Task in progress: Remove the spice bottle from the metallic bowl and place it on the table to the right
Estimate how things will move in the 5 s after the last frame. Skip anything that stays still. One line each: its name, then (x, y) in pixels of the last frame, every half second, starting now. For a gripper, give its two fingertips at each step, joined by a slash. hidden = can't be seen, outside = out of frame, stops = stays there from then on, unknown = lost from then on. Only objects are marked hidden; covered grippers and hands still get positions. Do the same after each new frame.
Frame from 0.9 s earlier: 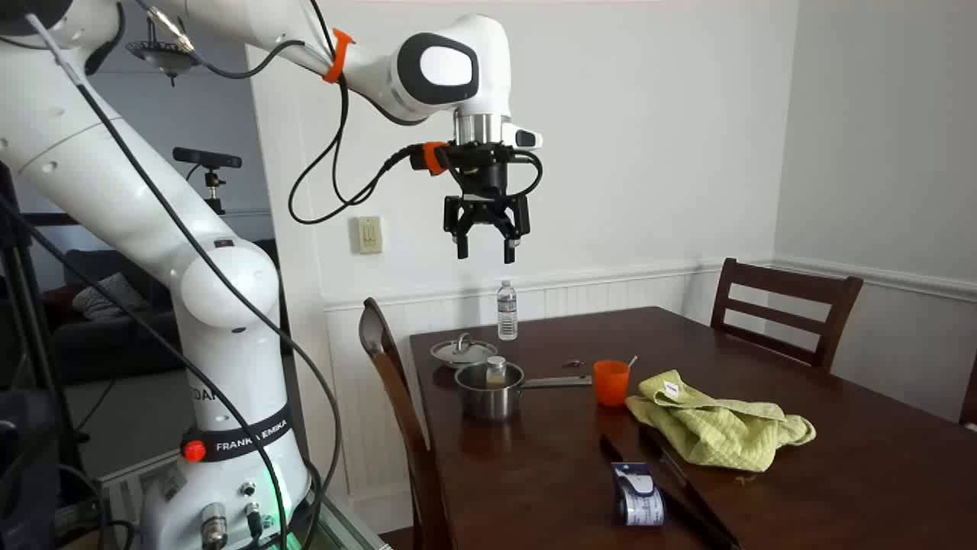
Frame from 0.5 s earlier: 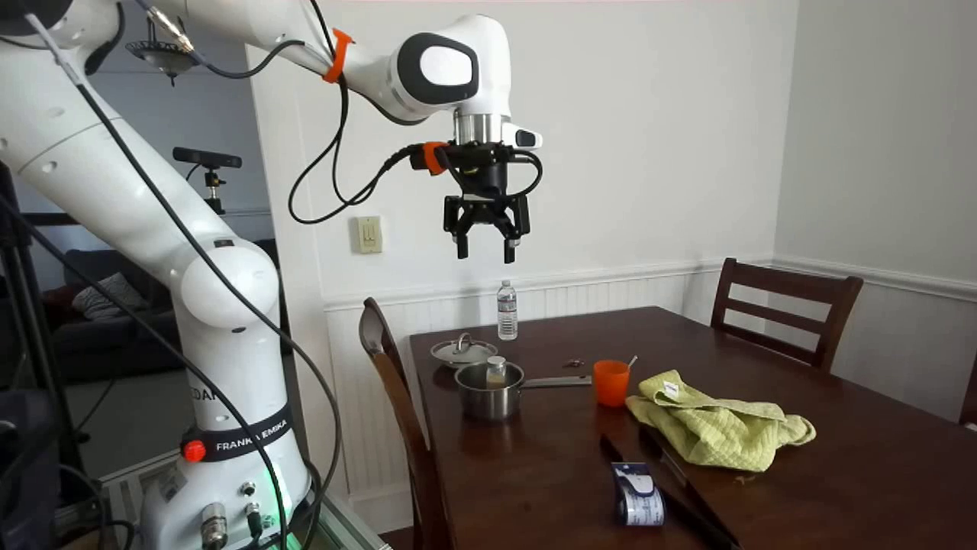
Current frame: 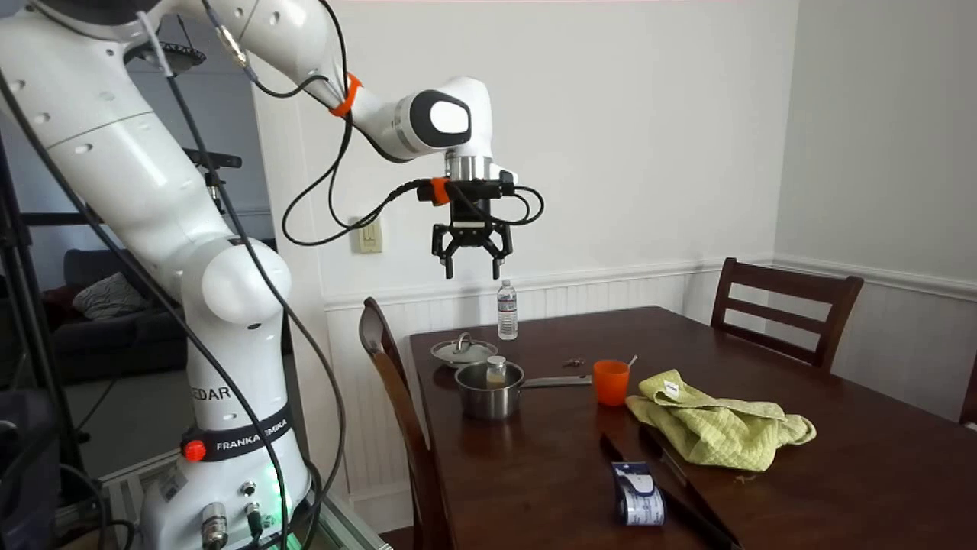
glass spice bottle: (496, 385) (496, 385) (496, 385) (496, 385) (496, 385) (496, 385) (496, 385) (495, 379) (504, 342) (539, 327) (565, 371)
gripper: (497, 279)/(454, 279) (503, 322)/(464, 325) (525, 351)/(486, 351) (516, 352)/(479, 352) (514, 361)/(477, 361) (512, 366)/(476, 366) (513, 373)/(482, 373) (509, 378)/(490, 378) (513, 335)/(492, 337) (552, 315)/(527, 316) (584, 373)/(554, 366)

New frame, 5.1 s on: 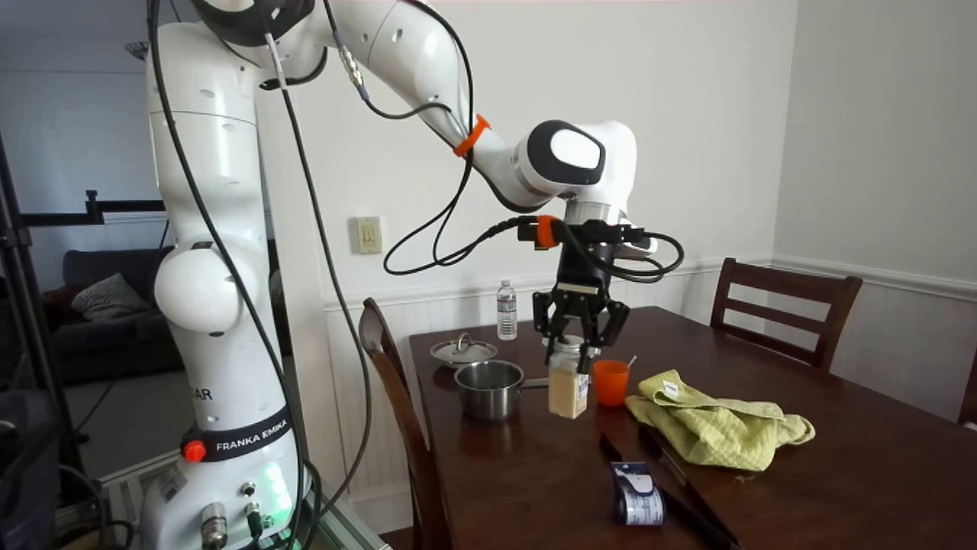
glass spice bottle: (568, 377) (637, 382) (672, 390) (691, 387) (701, 406) (703, 422) (712, 453) (731, 470) (730, 474) (730, 479) (731, 484)
gripper: (584, 373)/(554, 367) (658, 376)/(621, 375) (702, 388)/(663, 385) (710, 382)/(673, 382) (721, 404)/(692, 407) (724, 414)/(695, 417) (732, 453)/(701, 453) (752, 467)/(718, 466) (753, 470)/(718, 468) (756, 476)/(719, 473) (771, 472)/(710, 467)

